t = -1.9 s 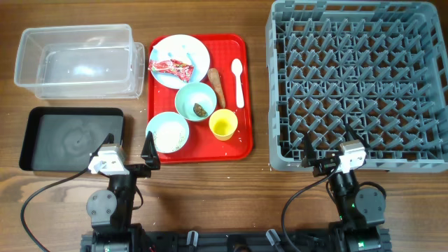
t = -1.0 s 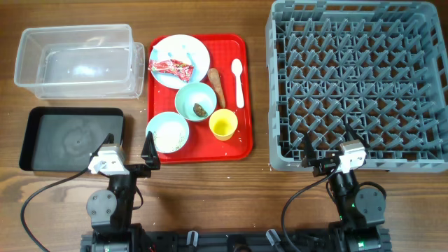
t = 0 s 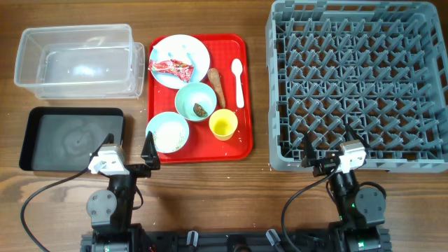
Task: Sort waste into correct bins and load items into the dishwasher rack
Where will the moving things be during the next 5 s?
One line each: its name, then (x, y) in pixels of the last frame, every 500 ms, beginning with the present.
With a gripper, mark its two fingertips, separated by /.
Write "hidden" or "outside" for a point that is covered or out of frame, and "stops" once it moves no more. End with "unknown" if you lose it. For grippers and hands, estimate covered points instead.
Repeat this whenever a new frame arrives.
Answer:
robot's left gripper: (112, 134)/(149, 132) (112, 134)/(149, 132) (112, 134)/(149, 132) (112, 134)/(149, 132) (112, 134)/(149, 132) (112, 134)/(149, 132) (114, 134)/(150, 133) (103, 108)/(143, 108) (129, 25)/(164, 20) (173, 67)/(200, 53) (168, 70)/(191, 55)
robot's right gripper: (307, 133)/(345, 125) (307, 133)/(345, 125) (307, 133)/(345, 125) (307, 133)/(345, 125) (307, 133)/(345, 125) (307, 133)/(345, 125) (307, 133)/(345, 125) (308, 122)/(350, 106) (292, 84)/(329, 69) (276, 94)/(306, 88) (276, 94)/(306, 89)

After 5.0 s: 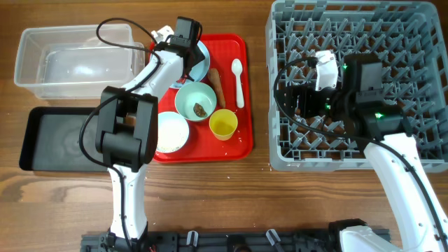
red wrapper: hidden hidden (121, 50) (105, 66) (97, 73) stops
crumpled white napkin: (194, 64) (194, 64) (194, 64) (194, 64) (194, 64) (194, 64) hidden hidden (107, 62) stops
robot's left gripper: (168, 70)/(191, 55) (179, 61)/(179, 61) (89, 27)/(90, 26) (92, 51)/(118, 32) (168, 59)/(195, 52) (173, 63)/(197, 64) (182, 62)/(182, 62) (83, 29)/(88, 25) (95, 67)/(128, 49) (161, 122)/(190, 116) (182, 137)/(196, 137)

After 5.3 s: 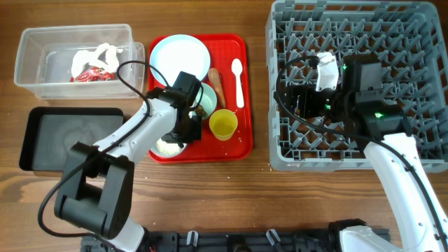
light blue bowl: (167, 137) (167, 132) (133, 124) (99, 117) (82, 113) (90, 117) (98, 120) (126, 126) (158, 134) (171, 137) (171, 137)
white rice: (169, 142) (167, 137) (137, 140) (106, 144) (89, 146) (90, 146) (92, 147) (91, 145) stops
robot's left gripper: (189, 139)/(190, 139) (186, 129)/(186, 129) (121, 98)/(121, 98) (83, 119)/(83, 119) (68, 107)/(68, 107) (67, 109)/(67, 109) (70, 115)/(70, 115) (150, 113)/(150, 113) (185, 134)/(186, 134) (182, 105)/(203, 104) (197, 102)/(218, 103)

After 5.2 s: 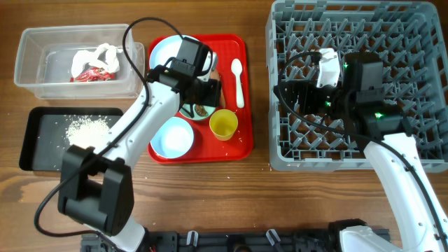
green bowl: (195, 102) (196, 102) (192, 103) (167, 111) (136, 121) (105, 128) (90, 122) (117, 106) (144, 93) (167, 98) (185, 102)
brown food scrap: (200, 110) hidden hidden hidden hidden (109, 134) hidden hidden (94, 144) stops
robot's left gripper: (202, 91)/(220, 94) (210, 100)/(224, 101) (213, 106)/(214, 106) (207, 92)/(207, 92) (140, 103)/(140, 103) (115, 115)/(115, 115) (74, 115)/(74, 115) (69, 110)/(69, 110) (162, 86)/(162, 86) (192, 100)/(198, 101) (198, 95)/(221, 99)

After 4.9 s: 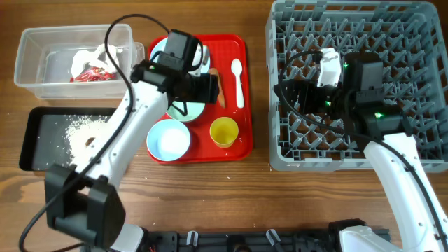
yellow cup: (224, 132) (230, 132) (217, 86) (220, 75) (225, 77) (237, 69) (278, 78) (313, 122) (317, 142) (314, 143) (314, 143)
robot's left gripper: (195, 90)/(218, 92) (218, 125)/(225, 127) (211, 85)/(211, 85) (212, 75)/(212, 75) (221, 80)/(221, 80) (220, 83)/(221, 78) (191, 83)/(206, 81) (170, 81)/(189, 80) stops
robot's right gripper: (276, 89)/(306, 88) (276, 89)/(306, 88) (264, 81)/(288, 74) (247, 78)/(256, 55) (228, 88)/(227, 71) (243, 77)/(243, 62) (271, 76)/(285, 79) (317, 125)/(341, 132) (308, 131)/(337, 138) (304, 104)/(339, 112) (257, 62)/(286, 61)

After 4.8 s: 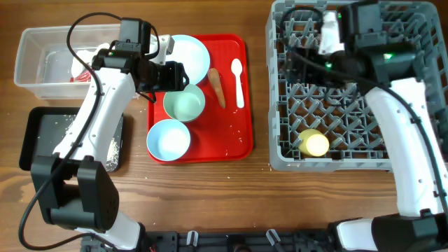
brownish carrot: (217, 87) (217, 87) (217, 87) (217, 87) (216, 92) (178, 106) (131, 123) (94, 136) stops
robot's left gripper: (169, 82)/(188, 81) (180, 62)/(199, 61) (203, 76)/(224, 75) (211, 83)/(223, 83) (218, 86)/(222, 87) (136, 74)/(141, 73) (73, 130)/(75, 126) (80, 145)/(90, 125) (68, 129)/(83, 97) (97, 104)/(125, 87) (101, 104)/(129, 88)
robot's right gripper: (284, 70)/(315, 75) (257, 55)/(290, 56) (273, 62)/(310, 68) (273, 62)/(310, 68) (274, 64)/(310, 69) (273, 64)/(310, 69) (273, 64)/(310, 68) (244, 65)/(281, 63) (198, 90)/(224, 88) (188, 102)/(204, 101) (200, 106)/(201, 106)

